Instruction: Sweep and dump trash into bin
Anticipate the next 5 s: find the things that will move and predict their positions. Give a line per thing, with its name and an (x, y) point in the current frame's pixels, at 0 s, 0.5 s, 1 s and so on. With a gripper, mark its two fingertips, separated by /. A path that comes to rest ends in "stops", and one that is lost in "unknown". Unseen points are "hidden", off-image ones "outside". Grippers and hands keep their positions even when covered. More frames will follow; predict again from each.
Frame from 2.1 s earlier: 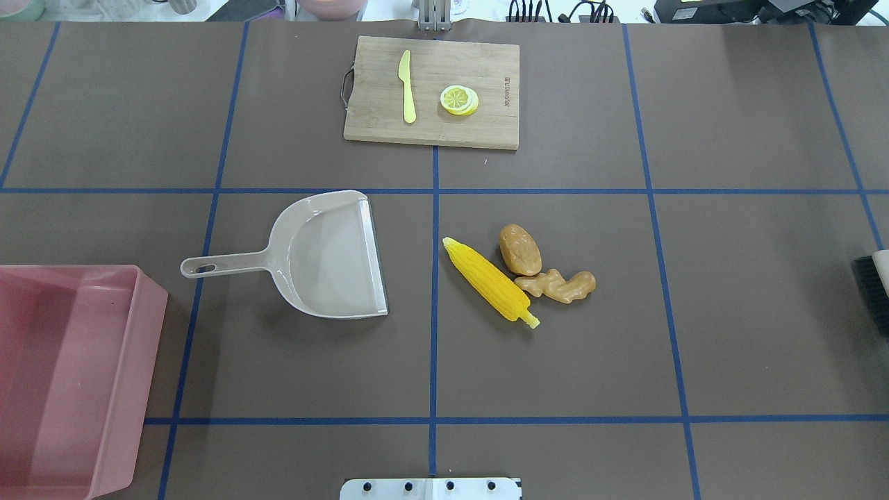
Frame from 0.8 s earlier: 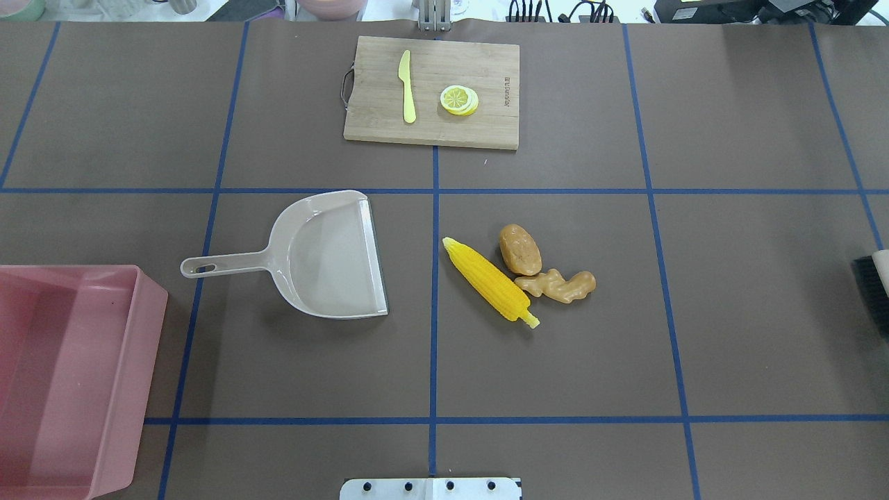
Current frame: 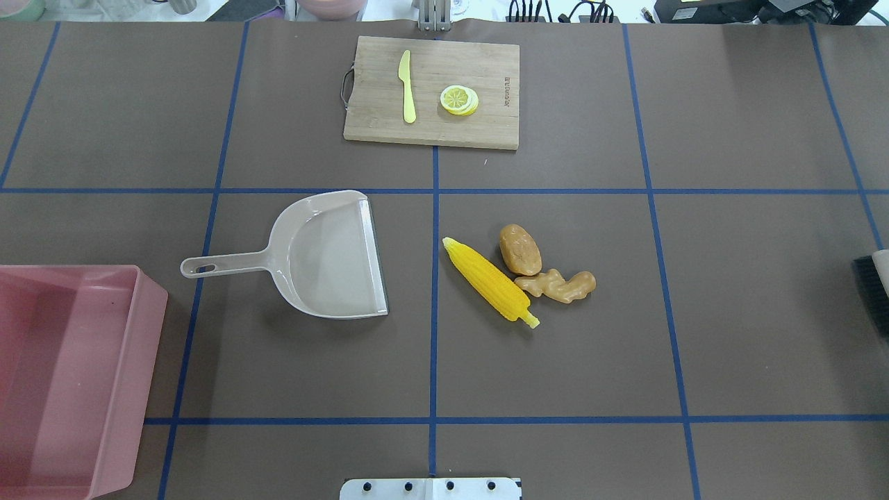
white brush with black bristles: (878, 292) (878, 292) (878, 292) (878, 292) (878, 292) (878, 288) (878, 281) (878, 273) (883, 238) (888, 208) hidden

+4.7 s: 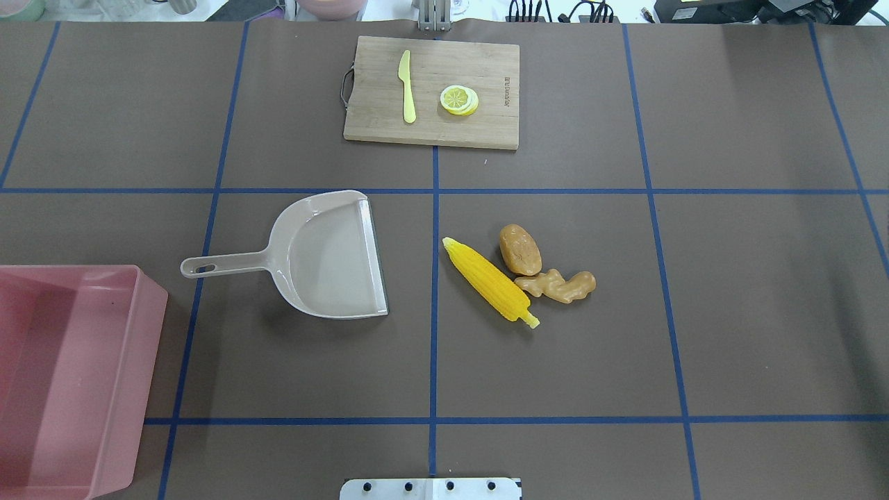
beige dustpan: (314, 257) (314, 257) (314, 257) (314, 257) (314, 257) (314, 257) (314, 257) (314, 257) (314, 257) (319, 258) (338, 247)
white brush with black bristles: hidden hidden (880, 185) (782, 227) (684, 268) (649, 285) (627, 297) (601, 303) (566, 296) (552, 292) (551, 290)
yellow corn cob: (490, 282) (490, 282) (490, 282) (490, 282) (490, 282) (490, 282) (490, 282) (482, 289) (456, 312) (443, 323) (444, 322)
brown potato: (520, 250) (520, 250) (520, 250) (520, 250) (520, 250) (520, 250) (520, 250) (516, 250) (503, 249) stops
ginger root: (557, 286) (557, 286) (557, 286) (557, 286) (557, 286) (556, 286) (554, 285) (542, 284) (509, 284) (496, 283) (497, 285)
robot's left gripper: outside outside/(31, 185) (80, 171)/(121, 210) (154, 179)/(177, 231) (186, 214)/(193, 268) (201, 229)/(202, 281) (229, 248)/(228, 297) (234, 251)/(233, 300) (219, 257)/(216, 305) (226, 266)/(225, 285) (248, 250)/(248, 268)
robot's right gripper: outside outside outside (801, 281)/(812, 284) (685, 340)/(698, 341) (663, 368)/(678, 368) (647, 371)/(661, 371) (614, 372)/(628, 372) (568, 360)/(582, 360) (559, 357)/(573, 358) (558, 356)/(573, 356)

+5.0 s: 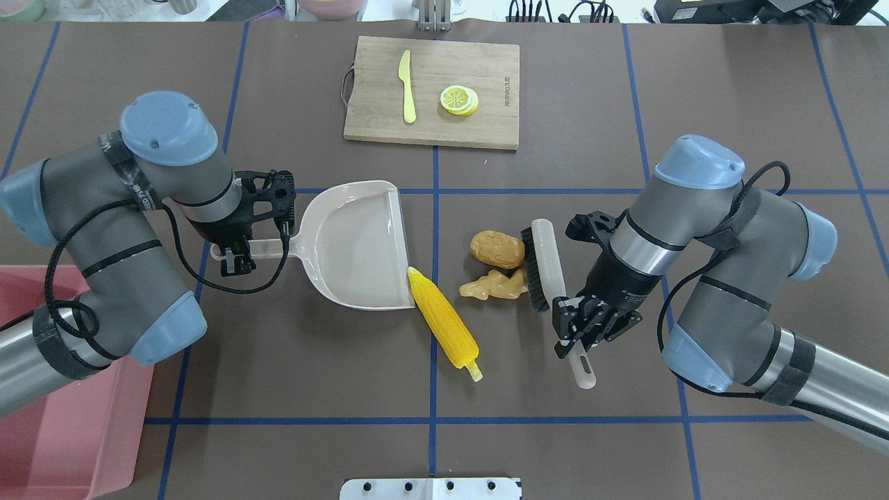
beige dustpan: (339, 247) (349, 255) (364, 270) (373, 280) (371, 282) (369, 283) (368, 283) (366, 283) (363, 283) stops
white brush with black bristles: (551, 290) (553, 287) (556, 284) (571, 277) (582, 285) (577, 294) (547, 298) (509, 300) (467, 298) (460, 286) (506, 240)
yellow corn cob: (444, 322) (457, 315) (461, 314) (461, 314) (461, 314) (461, 314) (459, 315) (452, 316) (440, 319) (433, 315) (451, 300)
brown potato: (497, 249) (497, 249) (498, 249) (499, 249) (499, 249) (499, 249) (484, 246) (465, 237) (450, 227) (450, 224) (457, 203)
ginger root: (497, 285) (499, 286) (501, 286) (505, 285) (506, 285) (505, 285) (479, 279) (449, 267) (420, 256) (411, 257) (411, 250)
robot's left gripper: (249, 250)/(248, 268) (260, 253)/(259, 271) (276, 267)/(275, 285) (286, 278)/(285, 296) (283, 281)/(281, 299) (278, 283)/(277, 301) (277, 283)/(275, 301) (275, 283)/(274, 301) (273, 282)/(271, 300) stops
robot's right gripper: (558, 356)/(573, 356) (558, 352)/(573, 352) (559, 351)/(574, 352) (578, 342)/(592, 344) (600, 348)/(613, 349) (595, 363)/(607, 362) (561, 361)/(574, 359) (523, 371)/(536, 369) (479, 366)/(493, 364) (463, 357)/(478, 356) (510, 307)/(524, 308)

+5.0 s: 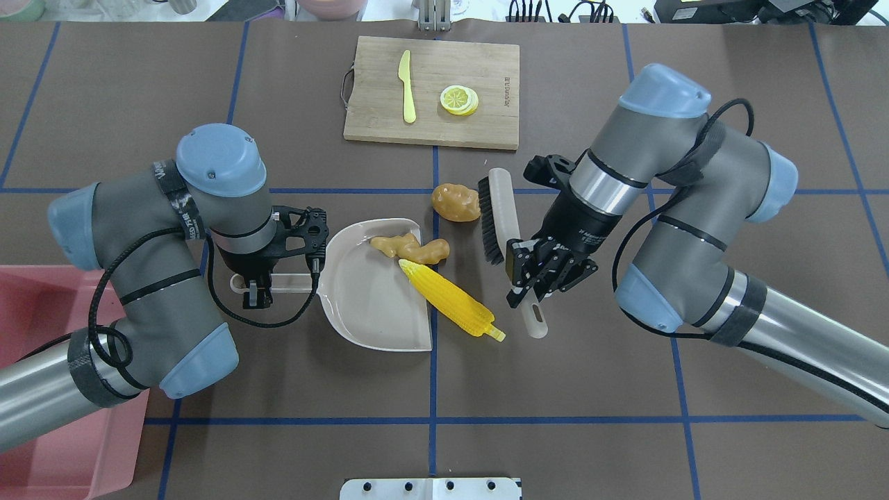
beige dustpan: (358, 285) (356, 285) (353, 281) (351, 278) (353, 275) (358, 274) (361, 274) (362, 274) (364, 275) (371, 275) (385, 271)
white brush with black bristles: (507, 239) (544, 218) (530, 211) (509, 207) (486, 228) (462, 262) (438, 275) (414, 278) (417, 264) (478, 215) (584, 152)
yellow corn cob: (451, 300) (453, 299) (452, 299) (452, 299) (443, 302) (431, 307) (417, 310) (401, 313) (401, 315) (409, 317) (423, 315)
brown potato: (457, 203) (457, 203) (457, 204) (457, 206) (443, 214) (423, 225) (399, 232) (375, 239) (374, 241) (384, 242) (400, 239)
ginger root: (411, 250) (410, 250) (406, 247) (403, 243) (397, 244) (391, 249) (381, 259) (369, 271) (371, 276) (380, 279) (396, 275)
robot's left gripper: (267, 283)/(266, 301) (266, 283)/(264, 301) (261, 278)/(259, 296) (258, 275)/(257, 293) (261, 275)/(260, 293) (267, 273)/(266, 291) (267, 272)/(266, 290) (268, 274)/(267, 292) (270, 275)/(269, 293) (277, 277)/(276, 295) (295, 270)/(293, 288)
robot's right gripper: (511, 306)/(525, 308) (548, 280)/(561, 282) (546, 263)/(557, 263) (522, 260)/(533, 259) (506, 290)/(518, 288) (474, 329)/(487, 327) (429, 348)/(444, 346) (408, 350)/(424, 348) (413, 336)/(429, 336) (464, 293)/(480, 295) (569, 224)/(584, 228)

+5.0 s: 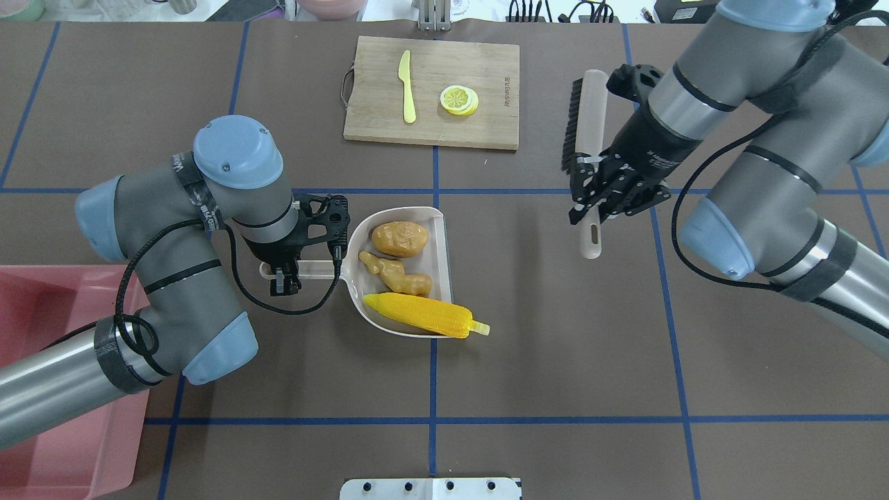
beige dustpan: (385, 271) (400, 261) (417, 249) (417, 225) (370, 206) (304, 219) (240, 230) (178, 233) (116, 224) (51, 219) (36, 225)
white brush with black bristles: (586, 151) (691, 155) (756, 170) (791, 199) (799, 214) (807, 224) (812, 230) stops
yellow corn cob: (424, 315) (440, 304) (459, 291) (466, 268) (427, 247) (365, 261) (306, 272) (248, 277) (185, 266) (100, 253) (70, 240)
brown potato: (400, 239) (414, 229) (427, 214) (424, 192) (379, 169) (313, 179) (249, 188) (188, 191) (121, 184) (33, 185) (13, 190)
ginger root: (396, 275) (411, 265) (426, 253) (428, 233) (385, 214) (320, 226) (257, 238) (197, 242) (134, 234) (48, 231) (26, 225)
robot's left gripper: (295, 270)/(294, 287) (313, 261)/(313, 279) (329, 254)/(330, 272) (330, 240)/(333, 259) (278, 227)/(281, 247) (204, 238)/(208, 259) (127, 264)/(130, 287) (55, 279)/(59, 303) outside outside outside
robot's right gripper: (571, 223)/(586, 227) (685, 224)/(699, 226) (765, 242)/(780, 240) (808, 267)/(823, 265) (813, 277)/(827, 275) (826, 289)/(841, 288) (829, 293)/(844, 292) (828, 293)/(843, 292) (826, 291)/(841, 290) (820, 290)/(847, 288) (816, 253)/(867, 249)

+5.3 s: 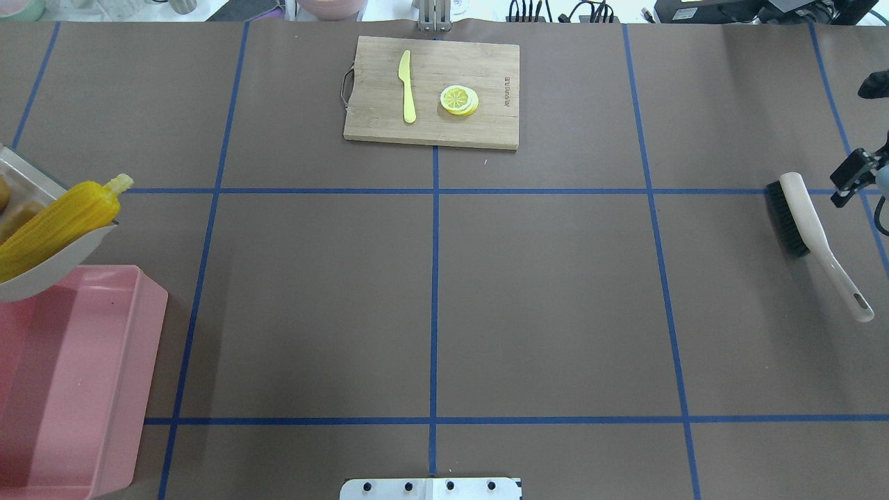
beige dustpan: (28, 229) (25, 250) (25, 254) (25, 255) (23, 261) (21, 272) (19, 290) (16, 310) (14, 335) (14, 366) (17, 388)
yellow corn cob: (53, 232) (47, 243) (43, 237) (39, 229) (34, 232) (31, 243) (26, 258) (21, 273) (17, 297) (17, 326) (18, 347)
robot's right gripper: (836, 206)/outside outside outside outside outside outside outside outside stops

